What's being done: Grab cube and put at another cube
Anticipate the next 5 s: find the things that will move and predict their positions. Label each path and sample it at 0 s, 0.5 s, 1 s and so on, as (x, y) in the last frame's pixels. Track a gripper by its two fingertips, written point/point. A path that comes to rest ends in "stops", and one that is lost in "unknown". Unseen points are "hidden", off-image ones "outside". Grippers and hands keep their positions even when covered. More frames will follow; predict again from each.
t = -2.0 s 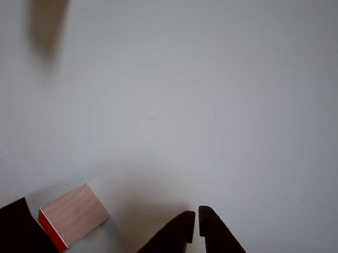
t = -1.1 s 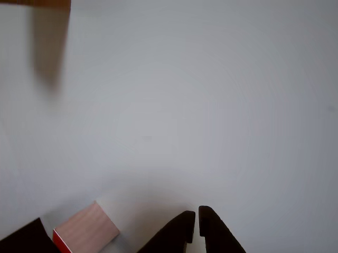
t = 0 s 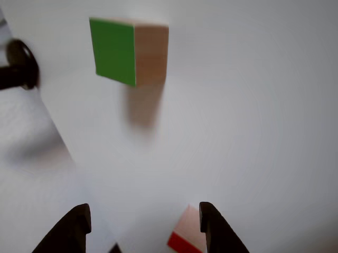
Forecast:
wooden cube with green top: (130, 51) (118, 99) (122, 117) (136, 145) (144, 178) (144, 203) (144, 223) (147, 230) stops
black two-finger gripper: (86, 204)/(202, 202) (81, 206)/(202, 202) (59, 210)/(202, 203) (50, 212)/(202, 203) (50, 212)/(202, 203) (63, 210)/(202, 203) (83, 206)/(203, 203) (92, 206)/(203, 203) stops

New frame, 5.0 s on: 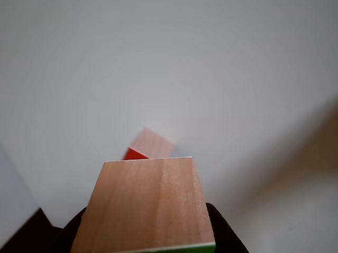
wooden cube with green top: (147, 229) (147, 229) (147, 229) (147, 229) (147, 229) (145, 227) (138, 218) (116, 170) (207, 133) (149, 239) (95, 252)
black two-finger gripper: (92, 206)/(203, 203) (92, 206)/(203, 203) (92, 206)/(203, 203) (92, 206)/(203, 203) (92, 206)/(203, 203) (89, 206)/(203, 203) (73, 207)/(202, 203) (52, 211)/(202, 202) (69, 209)/(202, 204) (124, 202)/(202, 204) (189, 211)/(202, 207)

